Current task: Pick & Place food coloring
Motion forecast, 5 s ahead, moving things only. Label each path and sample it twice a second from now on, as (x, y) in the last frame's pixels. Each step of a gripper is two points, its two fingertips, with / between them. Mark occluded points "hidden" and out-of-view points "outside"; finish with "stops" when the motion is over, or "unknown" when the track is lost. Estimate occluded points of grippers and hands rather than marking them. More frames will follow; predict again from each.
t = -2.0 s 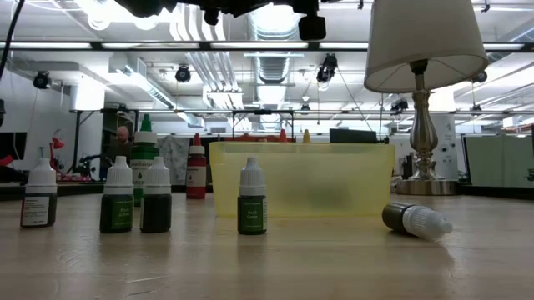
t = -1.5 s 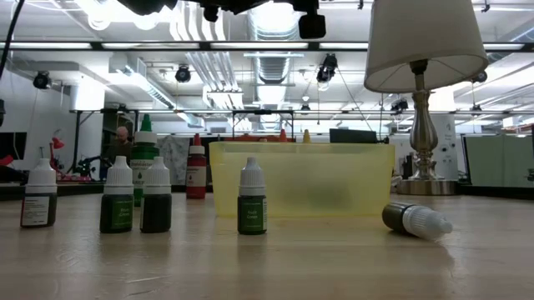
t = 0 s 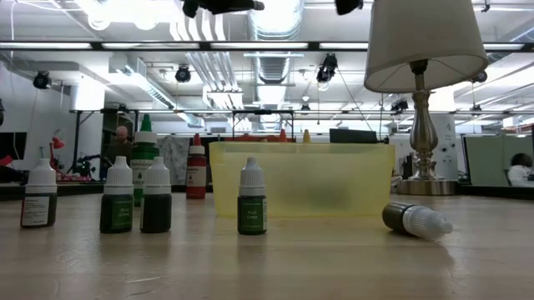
small white-capped dropper bottle: (249, 5) (254, 10) (259, 15) (264, 31) (263, 55) (274, 75) (276, 110) (276, 116) (276, 121) (276, 128) (278, 137)
robot's left gripper: outside (258, 7)/(259, 6) (252, 2)/outside (259, 19)/(260, 16) (258, 48)/(259, 45) (268, 68)/(268, 65) (273, 103)/(273, 101) (268, 116)/(268, 115) (271, 105)/(271, 103) (274, 127)/(274, 125) (276, 132)/(276, 131)

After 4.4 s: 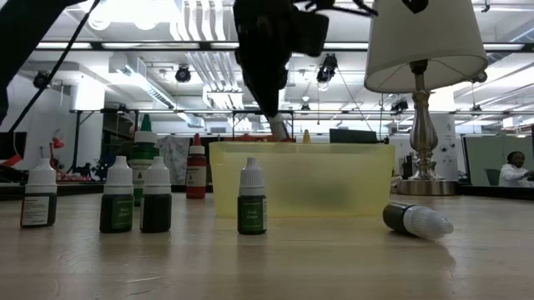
small white-capped dropper bottle: (276, 126) (278, 135) (285, 138) (295, 142) hidden hidden hidden hidden hidden hidden hidden
robot's left gripper: (274, 119)/(274, 117) (276, 132)/(276, 131) (288, 130)/(288, 129) (291, 133)/(292, 132) (286, 140)/(287, 139) (284, 143)/(284, 142) (276, 159)/(276, 158) (294, 156)/(295, 155) (283, 169)/(284, 168) (280, 174)/(280, 174) (280, 177)/(281, 177)

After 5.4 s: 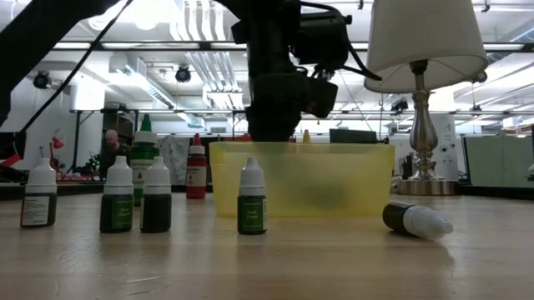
robot's left gripper: (280, 182)/(280, 181) (272, 171)/(272, 170) (262, 179)/(262, 178) (258, 182)/(258, 182) (258, 182)/(258, 182) (263, 178)/(263, 178) (263, 178)/(263, 178) (255, 176)/(256, 176) (272, 138)/(273, 137) (265, 91)/(266, 88) (254, 71)/(254, 67)

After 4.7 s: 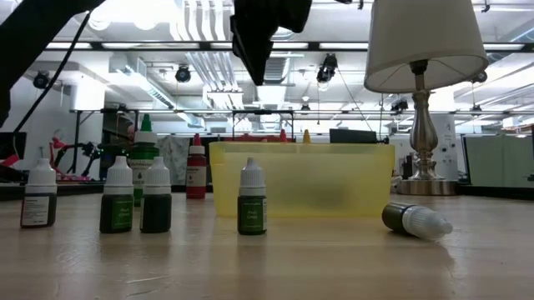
robot's left gripper: (260, 84)/(260, 80) (251, 67)/(253, 60) (245, 81)/(249, 74) (252, 105)/(252, 102) (254, 128)/(255, 126) (262, 126)/(267, 121) (266, 142)/(271, 137) (269, 151)/(274, 148) (266, 156)/(272, 155) (266, 156)/(269, 155) (267, 146)/(270, 145)

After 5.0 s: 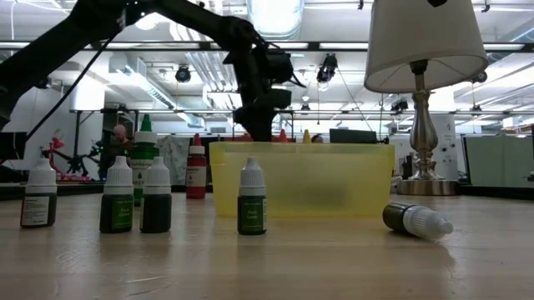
orange food coloring bottle: hidden (259, 118) (261, 112) (259, 130) (258, 155) (259, 162) stops
robot's left gripper: (267, 146)/(270, 145) (263, 109)/(266, 106) (263, 98)/(265, 94) (260, 119)/(262, 115) (259, 144)/(262, 142) (267, 147)/(270, 145) (268, 153)/(271, 151) (270, 152)/(274, 150) (270, 150)/(274, 146) (273, 107)/(278, 100) (285, 36)/(288, 22)

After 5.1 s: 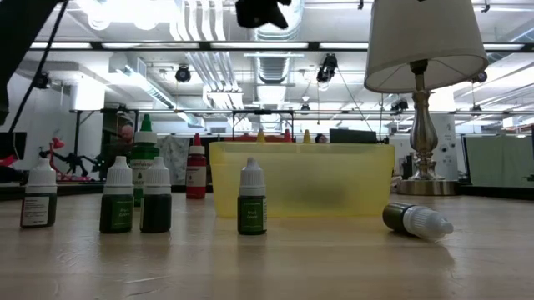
robot's left gripper: (286, 23)/(289, 7) outside outside outside outside stops
robot's right gripper: outside outside outside outside outside (444, 47)/(377, 51) (446, 124)/(378, 119) (452, 189)/(386, 183) (436, 194)/(370, 185) (428, 195)/(362, 182) (432, 212)/(368, 201)

